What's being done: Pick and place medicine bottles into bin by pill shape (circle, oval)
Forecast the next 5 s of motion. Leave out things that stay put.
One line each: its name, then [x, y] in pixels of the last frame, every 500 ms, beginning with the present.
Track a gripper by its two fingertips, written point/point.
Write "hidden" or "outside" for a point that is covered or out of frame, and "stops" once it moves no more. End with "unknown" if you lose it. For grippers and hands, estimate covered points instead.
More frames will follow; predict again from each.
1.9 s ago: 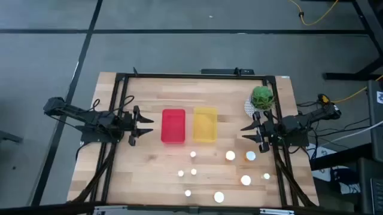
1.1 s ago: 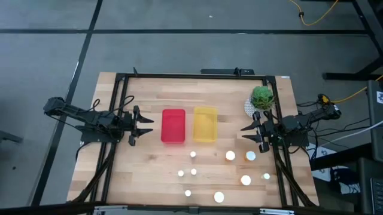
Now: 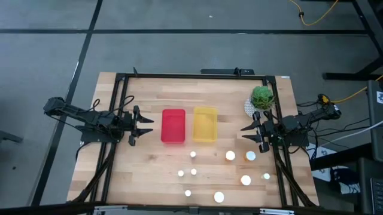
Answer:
robot's left gripper: [154, 122]/[153, 129] [154, 122]/[153, 129] [152, 118]/[152, 125] [147, 107]/[148, 115] [162, 109]/[164, 117] [178, 113]/[179, 121] [179, 111]/[181, 119] [180, 110]/[182, 118] [181, 109]/[183, 117] [183, 126]/[183, 133] [188, 142]/[188, 149]
robot's right gripper: [242, 136]/[241, 130] [243, 134]/[242, 129] [244, 125]/[244, 120] [251, 116]/[250, 111] [248, 123]/[248, 118] [253, 139]/[255, 135] [265, 151]/[268, 147] [266, 163]/[270, 160] [266, 169]/[270, 166] stops

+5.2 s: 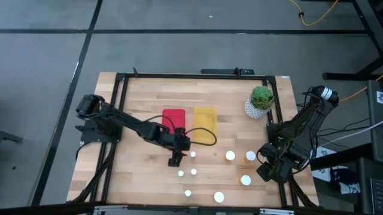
small white-capped medicine bottle: [193, 155] [193, 155] [193, 155] [193, 155] [193, 155] [191, 151] [183, 135] [176, 122] [175, 118] stops
robot's left gripper: [188, 148]/[187, 155] [189, 151]/[188, 158] [194, 151]/[193, 158] [195, 151]/[194, 158] [196, 151]/[195, 157] [196, 150]/[196, 154] [182, 131]/[181, 135] [178, 117]/[178, 120] [177, 116]/[177, 120] [179, 114]/[180, 119] [183, 111]/[184, 117]

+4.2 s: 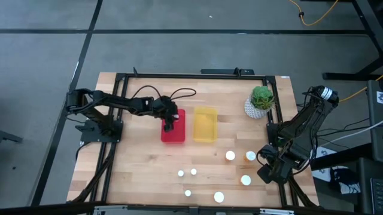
robot's left gripper: [178, 116]/[178, 119] [180, 113]/[181, 119] [186, 114]/[186, 121] [180, 149]/[178, 156] [174, 166]/[172, 174] [177, 168]/[175, 175] [179, 169]/[177, 176] [178, 167]/[177, 177] [179, 168]/[177, 178] [180, 169]/[178, 179] [182, 170]/[180, 180]

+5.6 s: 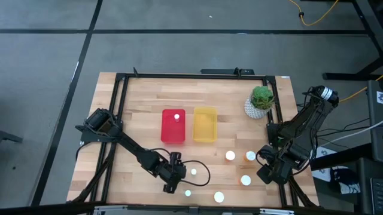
robot's left gripper: [184, 169]/[182, 179] [184, 167]/[182, 177] [184, 167]/[182, 177] [183, 170]/[182, 176] [181, 161]/[180, 165] [176, 131]/[176, 135] [170, 123]/[170, 127] [170, 121]/[170, 124] [170, 120]/[170, 126] [174, 117]/[174, 124] [172, 113]/[173, 120]

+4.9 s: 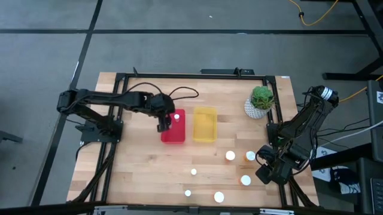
robot's left gripper: [171, 112]/[172, 119] [174, 127]/[174, 135] [170, 152]/[169, 160] [172, 162]/[171, 171] [176, 169]/[174, 177] [179, 174]/[178, 183] [187, 169]/[186, 177] [195, 168]/[194, 177] [196, 168]/[195, 176] stops

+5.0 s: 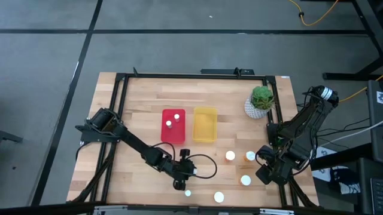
small white-capped medicine bottle: [194, 172] [182, 154] [174, 136] [177, 129] [180, 130] stops
robot's left gripper: [196, 169]/[196, 174] [187, 157]/[186, 162] [175, 133]/[175, 138] [178, 125]/[179, 129] [181, 129]/[182, 132] [181, 128]/[182, 134] [188, 128]/[188, 135] [186, 161]/[184, 168] [185, 184]/[182, 192] [184, 186]/[181, 194] [187, 188]/[184, 195]

